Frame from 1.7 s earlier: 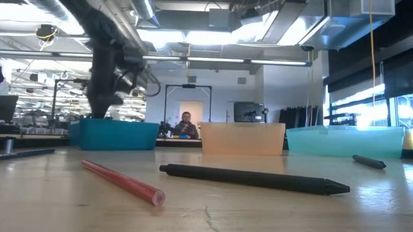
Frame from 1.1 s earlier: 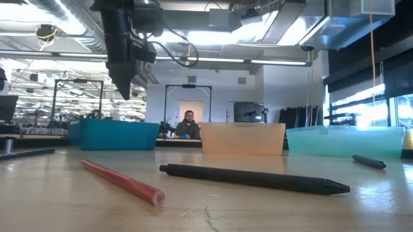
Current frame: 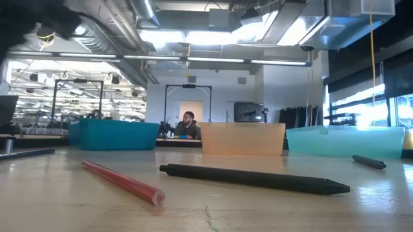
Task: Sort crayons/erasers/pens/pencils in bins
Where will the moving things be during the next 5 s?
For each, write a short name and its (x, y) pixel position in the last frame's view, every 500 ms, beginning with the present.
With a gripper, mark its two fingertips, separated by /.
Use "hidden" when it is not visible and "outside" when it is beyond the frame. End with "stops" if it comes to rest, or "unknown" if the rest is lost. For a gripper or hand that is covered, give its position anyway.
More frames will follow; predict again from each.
robot's left gripper: outside (11, 9)/outside outside (69, 22)/outside outside (69, 10)/outside (72, 56)/(75, 37) (48, 83)/(53, 68) (3, 106)/(3, 93) (0, 105)/outside (6, 106)/(4, 95)

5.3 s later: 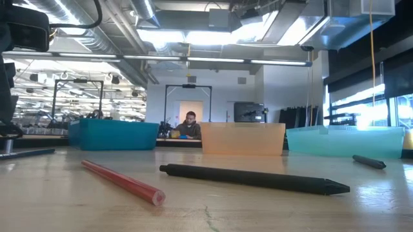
robot's left gripper: (6, 106)/(4, 95) (6, 106)/(4, 95) (7, 109)/(4, 98) (7, 109)/(4, 98) (7, 109)/(4, 98) outside outside outside outside outside outside

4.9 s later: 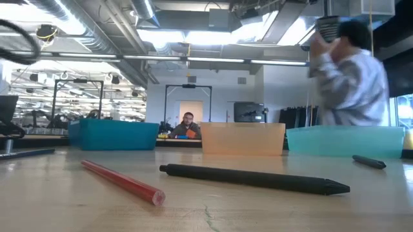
green pencil: hidden (110, 96) (181, 85) (218, 89) (220, 107) hidden hidden hidden hidden hidden hidden
robot's left gripper: outside (75, 105)/(74, 105) (194, 85)/(194, 85) (223, 86)/(224, 86) (220, 111)/(221, 110) (220, 107)/(225, 103) (154, 87)/(147, 84) (95, 97)/(98, 96) (39, 133)/(44, 136) (30, 155)/(36, 158) (34, 157)/(35, 157)

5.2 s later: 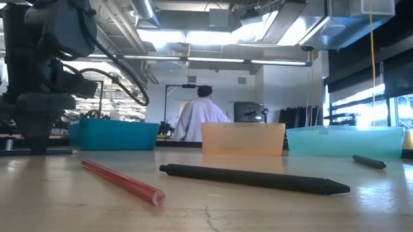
dark blue pencil: (34, 153) (74, 114) (191, 97) (231, 107) hidden hidden hidden hidden hidden hidden hidden
orange plastic bin: (243, 139) (243, 139) (243, 139) (243, 139) (243, 139) (243, 139) (242, 139) (238, 140) (237, 140) (237, 140) (230, 140)
robot's left gripper: (37, 155)/(37, 155) (108, 114)/(108, 114) (212, 90)/(212, 90) (243, 101)/(244, 101) (233, 132)/(234, 131) (232, 133)/(237, 131) (242, 126)/(246, 124) (226, 134)/(224, 135) (224, 132)/(224, 135) (244, 67)/(239, 64) (227, 138)/(220, 140)

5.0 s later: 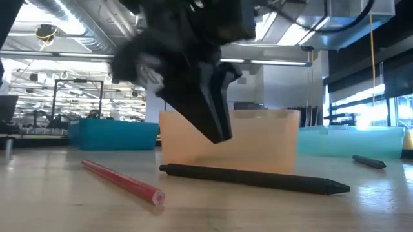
black click pen: (255, 179) (255, 179) (255, 179) (270, 181) stops
red pencil: (124, 182) (124, 182) (124, 182) (124, 182) (120, 182) (116, 182) (112, 182) (118, 179) (128, 175) (214, 66) (239, 99)
robot's left gripper: (227, 138)/(220, 140) (226, 138)/(224, 139) (206, 144)/(192, 145) (214, 157)/(203, 160) (206, 138)/(197, 140) (123, 162)/(105, 164) (125, 122)/(110, 120) (86, 163)/(65, 165) (98, 169)/(96, 169) (193, 77)/(193, 78) (231, 105)/(232, 105)

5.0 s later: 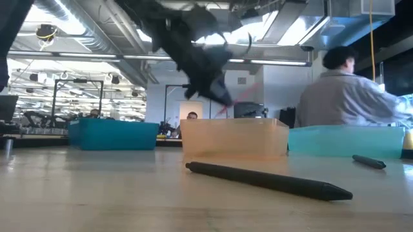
pink pencil: hidden hidden hidden hidden hidden hidden (361, 162) (334, 134) (307, 105) (270, 97) (238, 110)
black pen: (369, 162) (369, 162) (369, 162) (369, 162) (369, 162) (369, 162) (368, 162) (364, 161) (361, 161) stops
robot's left gripper: (231, 105)/(232, 105) (226, 121)/(231, 119) (300, 97)/(305, 93) (380, 132)/(394, 131) outside (381, 181)/(398, 187) (348, 175)/(352, 177) (333, 156)/(333, 157) (305, 99)/(306, 99) (256, 89)/(257, 89) (224, 121)/(226, 121)

